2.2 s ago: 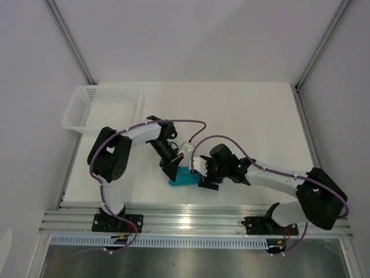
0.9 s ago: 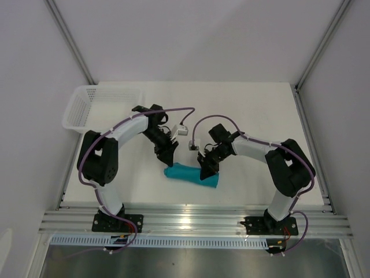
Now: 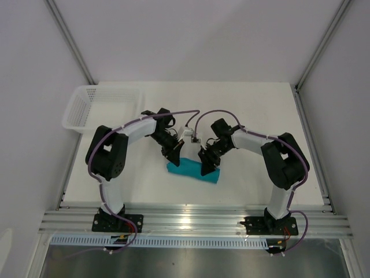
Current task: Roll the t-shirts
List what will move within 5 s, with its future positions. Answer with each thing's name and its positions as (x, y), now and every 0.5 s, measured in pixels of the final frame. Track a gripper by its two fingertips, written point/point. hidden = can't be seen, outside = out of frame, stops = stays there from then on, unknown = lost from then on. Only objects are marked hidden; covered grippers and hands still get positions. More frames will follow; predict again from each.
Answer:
teal t-shirt: (193, 170) (195, 166) (197, 163) (197, 160) (196, 158) (196, 155) (196, 156) (195, 159) (191, 169) stops
robot's left gripper: (179, 165)/(179, 165) (181, 162)/(181, 162) (182, 160)/(182, 160) (182, 159)/(182, 159) (181, 157)/(182, 157) (182, 155)/(182, 155) (182, 156)/(182, 156) (181, 156)/(181, 156) (175, 166)/(175, 166) (174, 164)/(176, 165) (172, 155)/(176, 157)
robot's right gripper: (202, 174)/(203, 169) (206, 162)/(210, 155) (200, 156)/(202, 152) (194, 155)/(194, 154) (196, 154)/(197, 154) (196, 152)/(201, 148) (208, 157)/(212, 149) (209, 159)/(209, 158) (205, 168)/(205, 168) (205, 173)/(205, 173) (206, 173)/(206, 173)

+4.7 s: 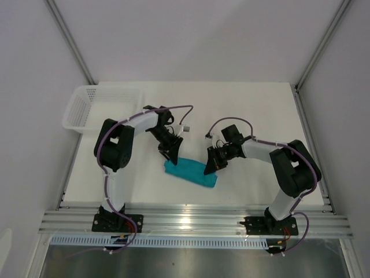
robot's left gripper: (173, 163)/(176, 164) (173, 142)/(176, 145) (183, 160)/(186, 164) (182, 162)/(184, 165) (182, 162)/(184, 165) (181, 162)/(185, 165) (176, 156)/(179, 159) (169, 161)/(173, 165) (170, 156)/(174, 160) (184, 158)/(186, 164) (196, 157)/(199, 165)
robot's right gripper: (206, 173)/(206, 173) (206, 173)/(206, 173) (205, 172)/(207, 172) (211, 163)/(216, 160) (201, 166)/(202, 165) (203, 169)/(204, 168) (206, 169)/(207, 169) stops

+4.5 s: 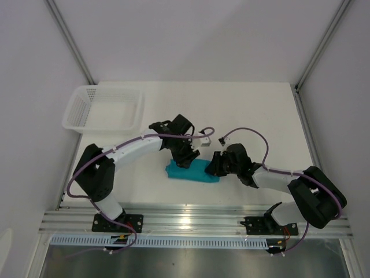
teal t-shirt: (193, 170) (193, 172) (193, 174) (193, 174) (191, 171) (190, 168) (189, 167) (189, 167) (189, 166) stops
robot's left gripper: (185, 160)/(188, 167) (196, 157)/(199, 165) (194, 161)/(198, 168) (193, 170)/(197, 174) (196, 174)/(196, 174) (191, 166)/(191, 166) (190, 164)/(190, 164) (189, 164)/(189, 164) (188, 162)/(189, 163) (184, 159)/(188, 163) (183, 147)/(187, 151)
robot's right gripper: (206, 170)/(207, 170) (206, 170)/(208, 170) (208, 171)/(210, 170) (213, 169)/(217, 168) (215, 173)/(222, 173) (218, 167)/(225, 167) (216, 166)/(222, 166) (199, 158)/(200, 158) (194, 155)/(195, 155) stops

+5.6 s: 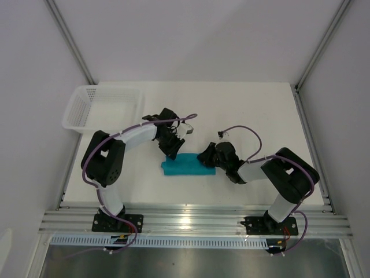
teal t-shirt: (188, 164) (189, 166) (189, 166) (190, 167) (191, 167) (191, 168) (191, 169) (191, 170) (187, 163) (182, 154) (179, 143)
robot's left gripper: (172, 156)/(175, 159) (169, 157)/(172, 161) (180, 153)/(183, 171) (186, 160)/(185, 180) (188, 161)/(187, 180) (190, 159)/(189, 176) (191, 167)/(189, 172) (191, 169)/(191, 171) (186, 160)/(186, 163) (180, 151)/(181, 154) (176, 137)/(176, 140)
robot's right gripper: (198, 156)/(199, 156) (199, 157)/(200, 157) (199, 157)/(201, 158) (198, 158)/(200, 158) (199, 158)/(201, 159) (199, 159)/(201, 159) (200, 157)/(202, 158) (210, 150)/(212, 151) (218, 150)/(221, 151) (221, 150)/(223, 151) (223, 149)/(226, 150)

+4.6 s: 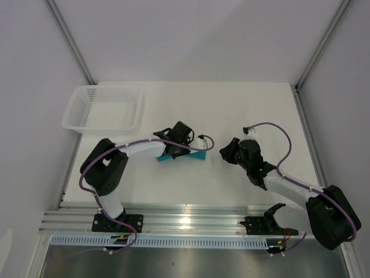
teal t-shirt: (182, 153) (178, 141) (174, 124) (142, 88) (118, 94) (114, 104) (117, 117) stops
robot's left gripper: (179, 149)/(180, 152) (175, 134)/(176, 137) (169, 119)/(171, 122) (127, 84)/(129, 86) (112, 95)/(114, 98) (109, 105)/(110, 107) (113, 118)/(115, 120) (113, 117)/(117, 125) (111, 115)/(118, 126) (104, 101)/(116, 111) (83, 106)/(103, 110)
robot's right gripper: (221, 150)/(223, 151) (224, 149)/(226, 149) (226, 150)/(229, 151) (228, 153)/(231, 154) (231, 154)/(234, 155) (232, 155)/(235, 156) (233, 157)/(236, 158) (233, 157)/(237, 159) (233, 157)/(237, 158) (233, 154)/(238, 156) (243, 135)/(262, 140)

